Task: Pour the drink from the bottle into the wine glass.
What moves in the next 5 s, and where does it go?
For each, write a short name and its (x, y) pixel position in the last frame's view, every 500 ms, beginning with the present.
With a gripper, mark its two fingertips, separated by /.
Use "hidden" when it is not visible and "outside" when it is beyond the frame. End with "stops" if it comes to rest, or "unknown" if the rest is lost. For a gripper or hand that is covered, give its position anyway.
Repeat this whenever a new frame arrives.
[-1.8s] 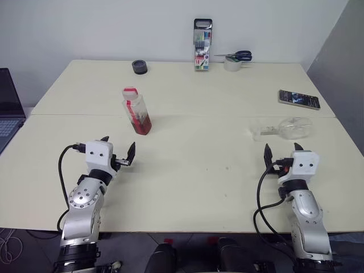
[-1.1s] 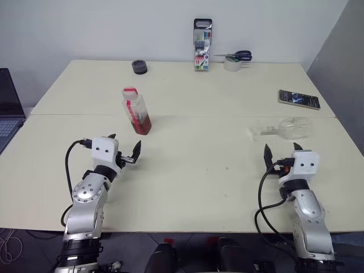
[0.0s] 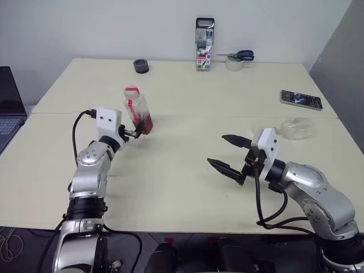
clear plastic bottle with red drink: (137, 113) (137, 113) (137, 113) (137, 113) (138, 112) (149, 116) (178, 127) (201, 136) (202, 140) stops
white bottle cap with red stripe: (130, 93) (130, 93) (130, 93) (130, 93) (132, 92) (145, 96) (176, 107) (202, 117) (204, 121) (203, 122) (205, 124)
left gripper: (118, 115)/(144, 121) (123, 106)/(148, 111) (126, 101)/(151, 107) (127, 99)/(152, 104) (128, 99)/(149, 102) (144, 103)/(160, 107) (181, 114)/(190, 122) (212, 123)/(216, 135) (213, 129)/(216, 140) stops
right gripper: (207, 159)/(222, 136) (205, 158)/(219, 135) (205, 157)/(219, 134) (205, 157)/(218, 134) (205, 157)/(218, 134) (205, 153)/(219, 130) (204, 143)/(221, 120) (200, 132)/(220, 111) (192, 129)/(212, 111) (194, 124)/(206, 113) (198, 128)/(203, 115)

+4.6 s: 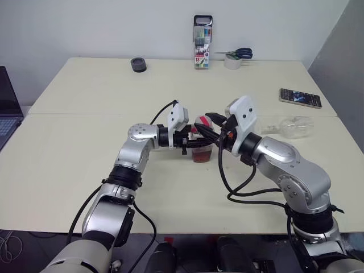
clear plastic bottle with red drink: (202, 140) (204, 142) (207, 138) (208, 133) (207, 134) (206, 134) (206, 133) (205, 133) (203, 133) (199, 135) (200, 136)
white bottle cap with red stripe: (203, 122) (205, 125) (208, 119) (209, 114) (209, 116) (208, 116) (208, 115) (207, 114) (205, 114) (201, 116) (202, 117)
left gripper: (213, 130)/(216, 142) (214, 131)/(218, 143) (216, 126)/(220, 136) (216, 121)/(221, 131) (215, 122)/(220, 133) (215, 122)/(219, 133) (214, 122)/(219, 133) (214, 122)/(218, 133) (212, 122)/(216, 133) (208, 123)/(212, 134) (209, 124)/(213, 135)
right gripper: (194, 123)/(205, 114) (198, 130)/(203, 115) (210, 129)/(226, 105) (197, 120)/(223, 105) (197, 114)/(223, 102) (197, 113)/(223, 101) (197, 112)/(220, 103) (196, 111)/(213, 105) (196, 115)/(210, 105) (196, 122)/(212, 105) (190, 119)/(214, 105)

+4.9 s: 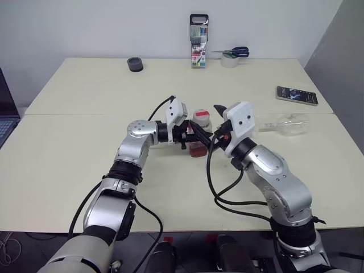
right gripper: (189, 120)/(214, 105) (190, 115)/(212, 103) (191, 119)/(203, 108) (195, 121)/(209, 102) (198, 122)/(214, 102) (199, 123)/(218, 104) (196, 123)/(215, 104) (192, 123)/(212, 105) (194, 121)/(214, 104) (197, 124)/(216, 107) (198, 125)/(217, 108)

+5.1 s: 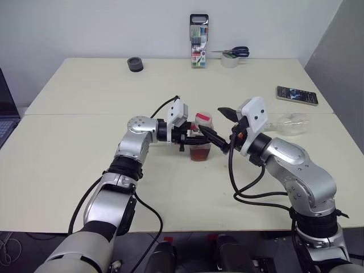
white bottle cap with red stripe: (204, 119) (204, 119) (203, 119) (203, 118) (202, 118) (202, 119) (203, 119) (203, 119) (202, 119) (209, 112) (243, 117)
right gripper: (198, 125)/(217, 109) (200, 125)/(218, 109) (201, 126)/(219, 109) (202, 126)/(220, 110) (203, 126)/(222, 110) (202, 127)/(221, 110) (198, 127)/(215, 110) (195, 124)/(207, 111) (194, 121)/(204, 111) (201, 116)/(211, 104) (234, 119)/(247, 111)

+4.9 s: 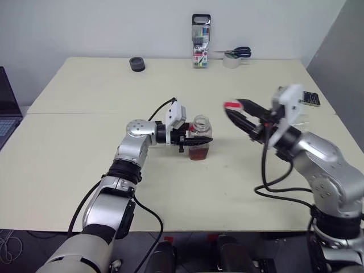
clear plastic bottle with red drink: (200, 138) (186, 127) (145, 116) (115, 116) (108, 119) (107, 119) (107, 119) (106, 120) (104, 121) (102, 122) (100, 123)
white bottle cap with red stripe: (233, 106) (286, 162) hidden hidden hidden hidden (288, 164) (287, 163) (285, 162) hidden hidden
left gripper: (209, 128)/(213, 139) (194, 116)/(199, 125) (143, 101)/(156, 108) (107, 103)/(124, 105) (97, 107)/(126, 111) (95, 114)/(125, 118) (98, 133)/(123, 140) (134, 138)/(150, 154) (175, 131)/(180, 156) (186, 130)/(189, 156) (190, 130)/(191, 156)
right gripper: (225, 109)/(236, 100) (272, 160)/(290, 156) (248, 155)/(266, 139) (201, 150)/(215, 128) (187, 149)/(201, 126) (186, 148)/(200, 126) (201, 158)/(217, 138) (231, 143)/(251, 132) (257, 122)/(277, 118) (262, 119)/(279, 117) (262, 120)/(276, 119)

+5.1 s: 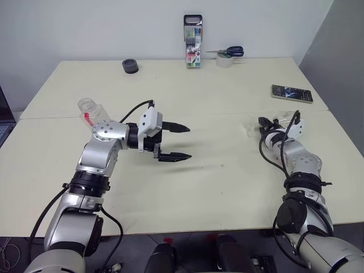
clear plastic bottle with red drink: (100, 123) (101, 123) (98, 124) (105, 121) (106, 120) (106, 120) (106, 120) (106, 120) stops
white bottle cap with red stripe: hidden hidden (281, 160) (286, 162) (287, 163) (287, 163) (287, 163) (288, 163) (288, 164) (289, 164) hidden
clear wine glass: (275, 123) (266, 114) (250, 121) (203, 119) (195, 118) (195, 118) (195, 118) (196, 118) (198, 118) stops
left gripper: (191, 130)/(192, 156) (185, 134)/(189, 158) (163, 138)/(175, 157) (141, 143)/(158, 157) (139, 136)/(157, 150) (142, 129)/(161, 144) (146, 124)/(165, 140) (140, 123)/(160, 135) (120, 130)/(143, 137) (102, 136)/(127, 138) (95, 133)/(123, 136)
right gripper: (262, 120)/(275, 119) (250, 123)/(260, 121) (238, 130)/(249, 129) (196, 130)/(207, 128) (185, 132)/(201, 125) (182, 133)/(202, 122) (190, 138)/(209, 125) (199, 148)/(214, 132) (199, 160)/(211, 139) (197, 169)/(209, 144) (193, 164)/(204, 138)

